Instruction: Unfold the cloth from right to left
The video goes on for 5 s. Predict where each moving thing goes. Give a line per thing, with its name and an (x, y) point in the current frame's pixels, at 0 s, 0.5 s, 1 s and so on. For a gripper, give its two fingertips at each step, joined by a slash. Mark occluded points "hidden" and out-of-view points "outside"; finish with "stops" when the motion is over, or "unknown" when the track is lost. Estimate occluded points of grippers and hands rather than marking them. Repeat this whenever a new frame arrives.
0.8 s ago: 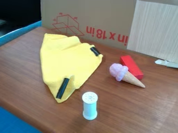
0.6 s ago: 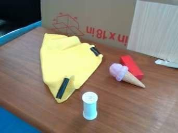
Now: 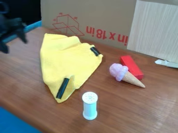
yellow cloth with black tape: (68, 63) (68, 63) (68, 63) (68, 63) (68, 63) (68, 63) (67, 64) (65, 64) (63, 64) (61, 63) (54, 62)
black robot gripper: (7, 53)/(26, 43) (33, 48)/(53, 41) (50, 50)/(69, 43) (67, 52)/(84, 46) (84, 54)/(100, 49) (90, 57)/(101, 53) (93, 58)/(98, 56) (80, 55)/(84, 54) (60, 50)/(63, 48) (40, 45)/(43, 43) (18, 44)/(21, 41)

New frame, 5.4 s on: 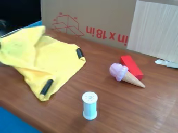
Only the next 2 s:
yellow cloth with black tape: (42, 60) (38, 61) (33, 62) (28, 62) (26, 62)

